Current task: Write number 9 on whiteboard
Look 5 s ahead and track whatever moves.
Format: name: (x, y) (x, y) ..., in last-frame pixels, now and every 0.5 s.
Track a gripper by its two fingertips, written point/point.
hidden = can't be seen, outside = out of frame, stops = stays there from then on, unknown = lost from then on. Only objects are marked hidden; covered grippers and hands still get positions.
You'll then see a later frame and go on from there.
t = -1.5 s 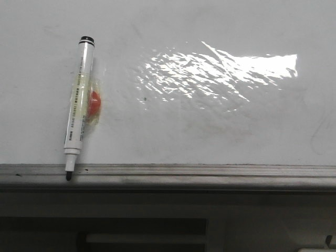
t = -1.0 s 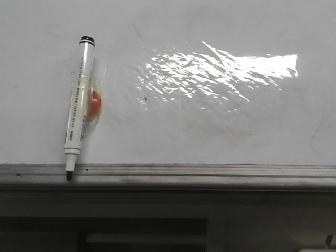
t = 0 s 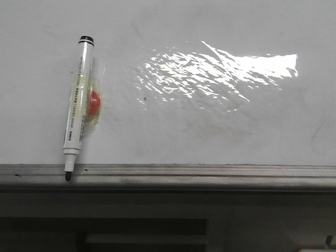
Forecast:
white marker with taped red magnet: (80, 103) (80, 103) (80, 103) (80, 103) (80, 103) (80, 103) (80, 103) (80, 103) (80, 103) (80, 103) (92, 108)
left black gripper: outside outside outside outside outside outside outside (64, 119)/(61, 115) (83, 127)/(78, 123) (91, 134)/(85, 130) (99, 145)/(92, 135)

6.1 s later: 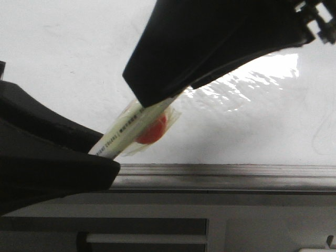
white marker with taped red magnet: (136, 123) (143, 109) (178, 30) (213, 9) (195, 11) (220, 41) (213, 71) (181, 64) (160, 76) (140, 88) (111, 96)
left black gripper: (116, 175)/(107, 147) (104, 153)/(96, 125) (49, 47)/(32, 35) outside outside outside outside (78, 77)/(61, 54) (102, 104)/(86, 82) (125, 131)/(111, 110) (114, 132)/(103, 118)
right black gripper: (134, 90)/(188, 78) (143, 84)/(168, 80) (177, 9)/(197, 13) outside outside outside (215, 41)/(237, 49) (182, 27)/(212, 41) (152, 40)/(194, 56) (122, 52)/(176, 71) (113, 56)/(176, 77)

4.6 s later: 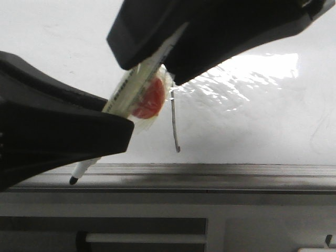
white marker with taped red magnet: (135, 91) (105, 97) (75, 103) (76, 102) stops
left black gripper: (130, 137)/(116, 115) (110, 131)/(100, 118) (91, 126)/(84, 121) (84, 102)/(64, 112) (77, 79)/(45, 103) outside outside outside outside outside outside
right black gripper: (117, 55)/(172, 74) (113, 57)/(177, 78) (109, 59)/(182, 82) (141, 54)/(186, 68) (174, 48)/(189, 55) outside outside outside outside outside outside

